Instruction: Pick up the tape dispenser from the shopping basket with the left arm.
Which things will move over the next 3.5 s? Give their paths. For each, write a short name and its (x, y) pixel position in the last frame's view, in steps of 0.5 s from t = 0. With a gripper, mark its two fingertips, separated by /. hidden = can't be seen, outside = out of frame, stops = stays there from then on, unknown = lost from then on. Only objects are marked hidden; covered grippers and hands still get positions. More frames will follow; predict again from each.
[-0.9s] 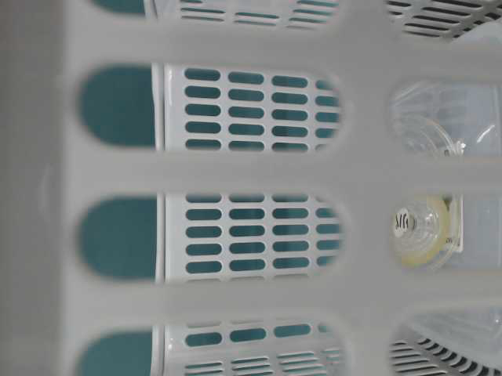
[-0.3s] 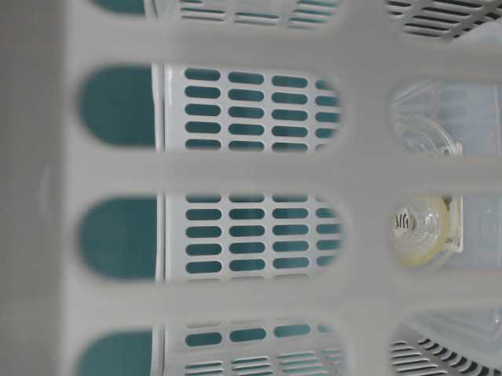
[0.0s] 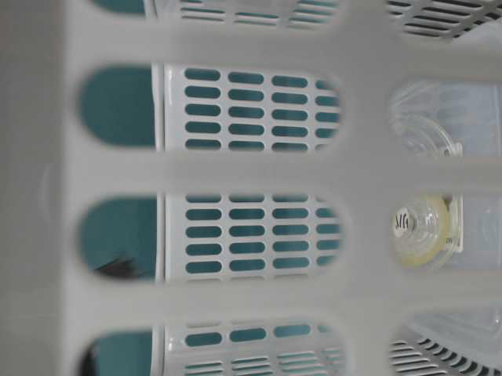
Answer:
clear tape dispenser with yellow tape roll: (416, 196) (416, 196) (404, 195) hidden hidden hidden hidden hidden
black robot gripper: (143, 275)/(132, 263) (304, 238)/(289, 228) (394, 225)/(382, 214) outside outside outside outside outside

